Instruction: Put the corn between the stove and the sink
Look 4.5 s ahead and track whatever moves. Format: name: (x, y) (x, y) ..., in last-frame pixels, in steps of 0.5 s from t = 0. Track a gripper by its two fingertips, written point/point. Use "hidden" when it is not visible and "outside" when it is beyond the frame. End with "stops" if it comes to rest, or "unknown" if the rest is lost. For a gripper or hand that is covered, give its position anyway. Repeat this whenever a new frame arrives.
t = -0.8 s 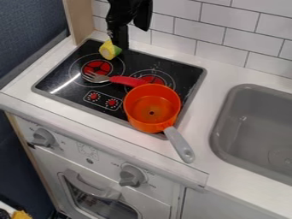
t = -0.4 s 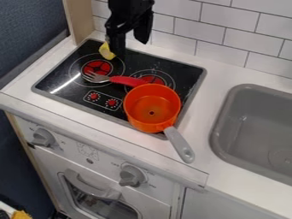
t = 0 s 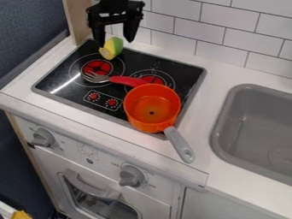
toy corn cob: (111, 48) (111, 48) (112, 46) (110, 46) (116, 42) (145, 45) (186, 60) (204, 73) (207, 83) (208, 89)
black robot gripper: (101, 47)/(130, 42) (96, 42)/(125, 46) (96, 48)/(123, 53) (96, 53)/(120, 57) (103, 50)/(127, 53) (131, 53)/(156, 57) (171, 67)/(197, 74) (189, 79)/(214, 88) (191, 89)/(216, 98) (190, 92)/(217, 103)

